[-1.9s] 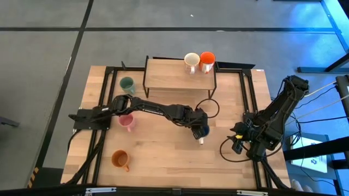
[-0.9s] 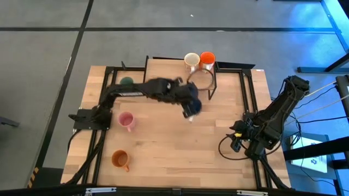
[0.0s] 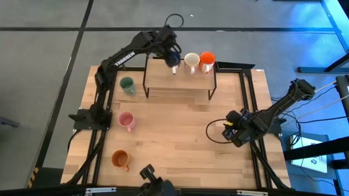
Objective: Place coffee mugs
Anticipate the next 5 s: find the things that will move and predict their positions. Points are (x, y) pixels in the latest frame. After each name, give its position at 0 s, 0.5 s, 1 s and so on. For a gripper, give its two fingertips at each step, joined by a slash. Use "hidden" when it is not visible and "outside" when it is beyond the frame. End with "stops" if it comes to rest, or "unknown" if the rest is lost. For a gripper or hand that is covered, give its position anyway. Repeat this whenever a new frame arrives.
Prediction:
robot's left gripper: (170, 55)/(170, 55) (172, 57)/(172, 57) (172, 56)/(173, 57) (172, 55)/(174, 58) (173, 55)/(176, 58) (170, 47)/(173, 51) (155, 68)/(158, 73) (150, 108)/(152, 114) (123, 134)/(124, 139) (115, 145)/(117, 149) (115, 149)/(117, 153)
robot's right gripper: (224, 124)/(228, 119) (223, 125)/(227, 120) (223, 125)/(227, 120) (222, 125)/(227, 119) (223, 125)/(227, 120) (223, 126)/(227, 121) (222, 126)/(226, 120) (205, 138)/(207, 132) (196, 133)/(198, 127) stops

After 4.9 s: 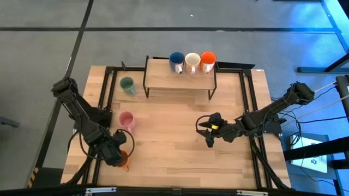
brownish orange mug: (121, 160) (121, 160) (135, 157) (162, 140) (174, 134) (174, 133) (174, 133) (174, 133) (174, 133) (174, 133) (176, 130)
robot's left gripper: (115, 150)/(118, 154) (117, 151)/(119, 154) (135, 147)/(135, 148) (165, 129)/(165, 129) (173, 126)/(173, 126) (173, 125)/(174, 128) (170, 120)/(170, 124) (157, 118)/(157, 122) (155, 117)/(154, 120) stops
robot's right gripper: (196, 131)/(199, 126) (197, 131)/(200, 126) (198, 134)/(201, 129) (209, 137)/(211, 131) (215, 137)/(217, 131) (214, 136)/(217, 130) (203, 144)/(205, 138) (188, 147)/(192, 140) (178, 145)/(183, 141) (174, 144)/(180, 140) (176, 139)/(177, 139)

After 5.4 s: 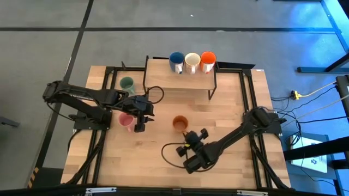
brownish orange mug: (181, 125) (196, 99) (202, 90) (206, 82) (208, 78) stops
robot's left gripper: (154, 116)/(154, 120) (148, 109)/(148, 112) (148, 107)/(148, 110) (148, 105)/(148, 109) (148, 105)/(148, 109) (148, 105)/(149, 108) (148, 105)/(149, 108) (148, 109)/(148, 113) (128, 112)/(129, 117) (124, 110)/(127, 114) (124, 117)/(125, 119)
robot's right gripper: (183, 133)/(183, 133) (198, 109)/(198, 109) (212, 85)/(212, 85) (205, 91)/(206, 91) (208, 86)/(209, 86) (206, 87)/(208, 87) (205, 87)/(212, 86) (193, 111)/(199, 106) (185, 129)/(190, 123) stops

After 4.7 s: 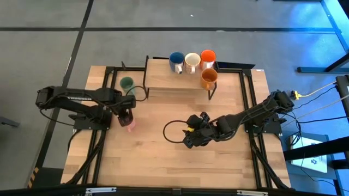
pink mug: (127, 121) (129, 124) (137, 128) (152, 132) (165, 134) (167, 134) (170, 133) (170, 132) (171, 131) (174, 127) (177, 123)
robot's left gripper: (124, 114)/(126, 118) (127, 118)/(127, 118) (135, 121)/(136, 121) (154, 122)/(154, 122) (164, 126)/(164, 127) (168, 124)/(169, 127) (162, 123)/(162, 128) (134, 123)/(133, 128) (127, 120)/(126, 124) stops
robot's right gripper: (183, 130)/(188, 124) (183, 131)/(188, 125) (182, 132)/(186, 126) (183, 133)/(188, 127) (194, 146)/(198, 140) (200, 154)/(203, 147) (187, 159)/(191, 152) (168, 147)/(174, 142) (167, 145)/(173, 144) (168, 141)/(171, 140) (175, 138)/(176, 138)

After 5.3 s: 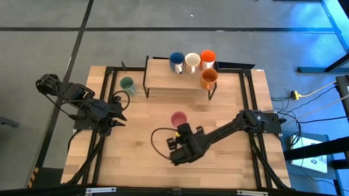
pink mug: (179, 120) (186, 97) (186, 83) (189, 82) (190, 78) stops
robot's left gripper: (127, 121)/(125, 126) (127, 121)/(125, 126) (127, 120)/(126, 125) (127, 120)/(126, 124) (128, 119)/(127, 123) (128, 118)/(127, 123) (128, 118)/(127, 123) (128, 118)/(127, 123) (128, 118)/(127, 122) (138, 108)/(139, 113) (130, 88)/(133, 91)
robot's right gripper: (179, 131)/(180, 130) (187, 109)/(188, 108) (187, 94)/(188, 94) (189, 92)/(190, 92) (190, 87)/(191, 87) (191, 85)/(192, 85) (190, 86)/(191, 86) (190, 86)/(195, 85) (187, 90)/(192, 88) (183, 134)/(188, 129) (194, 142)/(198, 138)

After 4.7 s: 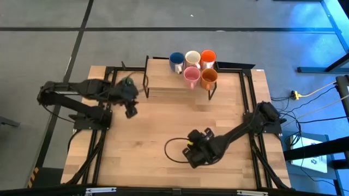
green mug: (128, 85) (128, 85) (128, 85) (129, 87) (133, 97) (138, 107) (144, 117) (152, 125) (158, 127) (161, 127) (161, 127)
robot's left gripper: (138, 99)/(139, 103) (127, 87)/(130, 89) (127, 90)/(129, 92) (126, 88)/(127, 91) (126, 91)/(126, 91) (128, 103)/(128, 103) (145, 121)/(145, 121) (151, 130)/(151, 131) (158, 132)/(158, 133) (159, 131)/(158, 135) (139, 124)/(137, 128)
robot's right gripper: (188, 140)/(192, 136) (194, 141)/(198, 137) (196, 138)/(200, 134) (197, 138)/(201, 134) (196, 137)/(201, 134) (196, 136)/(200, 133) (194, 137)/(198, 133) (194, 138)/(198, 134) (194, 138)/(198, 134) (187, 142)/(190, 138) (170, 148)/(175, 141)

